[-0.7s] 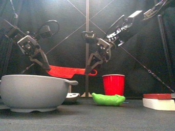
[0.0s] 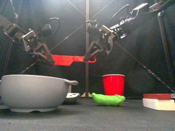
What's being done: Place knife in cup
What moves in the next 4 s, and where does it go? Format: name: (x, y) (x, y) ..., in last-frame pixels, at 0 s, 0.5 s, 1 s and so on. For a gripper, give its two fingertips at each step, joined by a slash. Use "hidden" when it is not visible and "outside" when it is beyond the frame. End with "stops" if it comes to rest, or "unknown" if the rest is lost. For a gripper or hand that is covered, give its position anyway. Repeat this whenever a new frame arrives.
red plastic knife: (68, 60) (79, 58) (89, 57) (104, 54) (119, 59) (123, 66) (121, 69) (123, 72) (122, 77)
left gripper: (54, 63)/(51, 65) (52, 56)/(50, 59) (50, 49)/(49, 52) (48, 45)/(48, 49) (48, 46)/(47, 50) stops
right gripper: (84, 61)/(86, 60) (93, 56)/(95, 55) (102, 51)/(104, 50) (116, 44)/(118, 43) (128, 47)/(130, 46) (130, 54)/(132, 53) (128, 57)/(130, 56) (125, 55)/(130, 56) (122, 50)/(124, 48)

